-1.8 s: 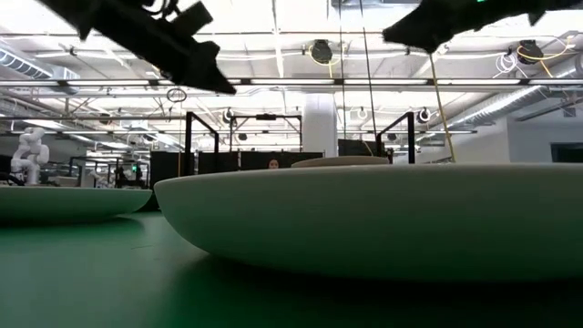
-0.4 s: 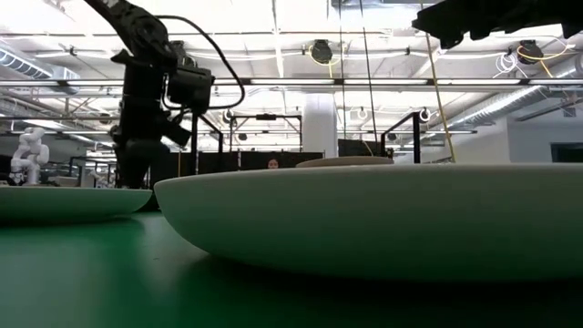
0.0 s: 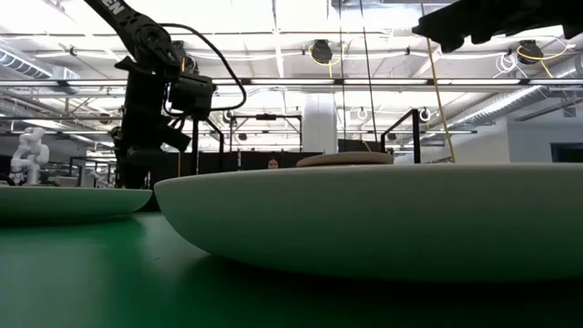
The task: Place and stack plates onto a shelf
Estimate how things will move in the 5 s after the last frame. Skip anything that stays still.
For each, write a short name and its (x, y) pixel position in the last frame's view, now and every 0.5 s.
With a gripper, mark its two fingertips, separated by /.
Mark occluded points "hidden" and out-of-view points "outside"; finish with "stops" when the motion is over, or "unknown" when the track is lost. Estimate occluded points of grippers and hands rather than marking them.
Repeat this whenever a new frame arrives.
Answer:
black plate: (159, 201) (159, 201) (159, 201) (159, 201) (159, 201) (159, 201) (143, 192) (163, 106) (221, 76) (303, 84) (328, 124)
robot's left gripper: (132, 193)/(136, 200) (132, 195)/(136, 201) (138, 176)/(141, 181) (132, 178)/(134, 184) (128, 185)/(133, 190) (122, 199)/(128, 205) (118, 201)/(118, 202) (157, 108)/(157, 108) outside (322, 57)/(322, 57) (334, 115)/(334, 115)
robot's right gripper: (421, 19)/(415, 26) (423, 27)/(417, 35) (425, 35)/(418, 42) (427, 36)/(420, 45) (428, 33)/(421, 42) (428, 32)/(420, 40) (428, 32)/(420, 41) (427, 33)/(420, 41) (420, 27)/(415, 35) outside/(417, 6) outside

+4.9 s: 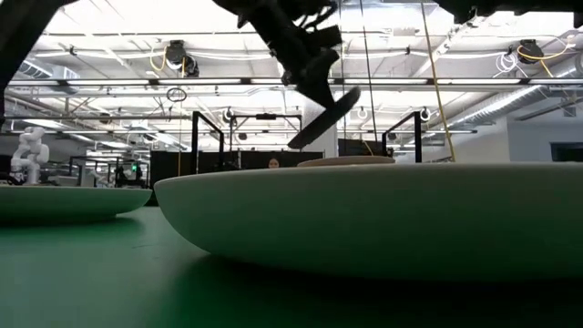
black plate: (325, 118) (340, 144) (347, 158) (347, 160) (347, 160) (347, 160) (347, 160) (347, 160) (344, 160) (338, 160) (336, 160)
black-framed wooden shelf: (307, 167) (307, 167) (307, 167) (307, 167) (307, 167) (307, 167) (307, 167) (307, 167) (303, 167) (296, 167) (294, 167)
robot's left gripper: (334, 108)/(334, 108) (342, 109)/(344, 110) (328, 79)/(336, 81) outside outside outside outside stops
robot's right gripper: outside outside outside (424, 9)/(421, 14) (423, 26)/(420, 31) (416, 67)/(414, 67) (441, 134)/(440, 131) (456, 173)/(453, 168) (465, 184)/(462, 176) (455, 193)/(454, 186) (462, 191)/(462, 187)

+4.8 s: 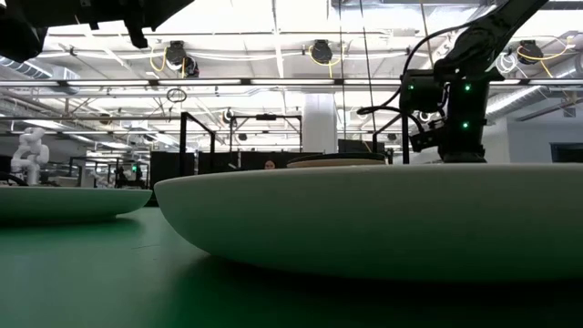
dark green plate: hidden hidden hidden hidden hidden hidden hidden hidden (465, 164) (405, 147) (330, 125)
robot's left gripper: outside outside outside outside outside outside outside outside outside outside (197, 8)/outside
robot's right gripper: (456, 192)/(456, 186) (472, 171)/(472, 171) (462, 151)/(464, 152) (451, 173)/(454, 171) (459, 200)/(466, 193) (454, 187)/(459, 177) (457, 190)/(464, 182) (458, 190)/(459, 190) (441, 159)/(441, 159) (414, 52)/(414, 52) (330, 48)/(330, 48)

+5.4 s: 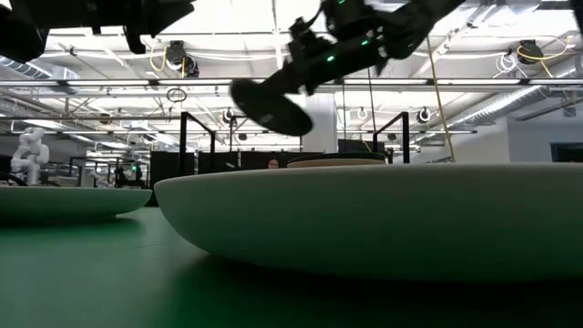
black plate: (336, 160) (338, 160) (347, 159) stops
dark green plate: (271, 108) (247, 142) (249, 161) (252, 170) (252, 173) stops
light green plate: (47, 205) (47, 205) (47, 205) (47, 205) (47, 205) (47, 205) (47, 205) (47, 205) (47, 205) (47, 205) (63, 187)
beige plate: (336, 167) (338, 166) (347, 166) stops
robot's left gripper: (193, 2)/outside (193, 3)/outside (193, 3)/outside (193, 3)/outside (195, 6)/outside (225, 32)/(230, 26) (194, 91)/(194, 84) (140, 149)/(145, 145) (95, 151)/(103, 152) (82, 191)/(91, 194) (69, 222)/(71, 225)
robot's right gripper: (272, 83)/(272, 83) (247, 126)/(247, 126) (244, 128)/(244, 128) (252, 154)/(253, 154) (251, 138)/(254, 139) (323, 51)/(319, 56) outside outside stops

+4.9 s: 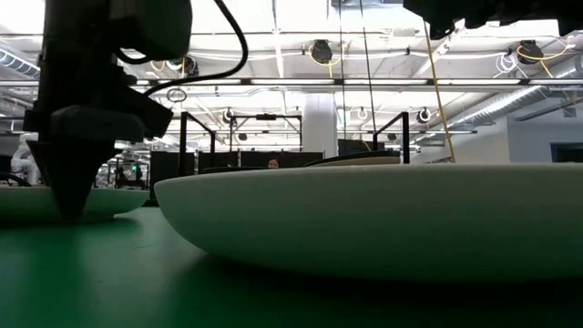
light green plate: (46, 205) (135, 113) (270, 75) (244, 151) (251, 170) stops
white plate: (410, 220) (410, 220) (410, 220) (410, 220) (410, 220) (410, 220) (410, 220) (410, 220) (410, 220) (376, 123) (315, 134)
robot's left gripper: (63, 227)/(68, 231) (148, 101)/(149, 101) (272, 68)/(273, 68) (251, 148)/(251, 149) (260, 146)/(261, 150) (250, 43)/(254, 40) outside outside stops
robot's right gripper: outside/(407, 1) outside outside outside/(404, 3) (408, 10)/(403, 17) (411, 24)/(405, 31) (426, 55)/(413, 57) (484, 149)/(448, 135) (500, 194)/(447, 162) (481, 198)/(456, 182) (383, 96)/(383, 96)

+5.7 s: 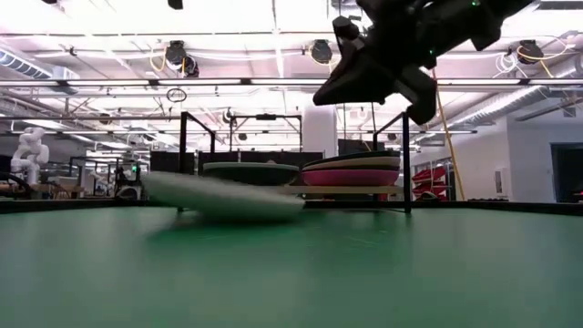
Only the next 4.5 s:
white plate: (223, 197) (219, 199) (214, 202) (224, 157) (252, 104) (257, 118) (254, 150) (252, 162) stops
robot's left gripper: outside outside outside outside outside outside outside outside (144, 108)/(142, 92) (5, 182)/outside
robot's right gripper: (322, 94)/(322, 94) (315, 158)/(304, 144) (281, 198)/(270, 182) (287, 184)/(286, 183) (289, 100)/(289, 100) (279, 124)/(279, 124) (281, 138)/(281, 132) (309, 85)/(308, 81) (387, 7)/(381, 9) (400, 2)/(392, 5)

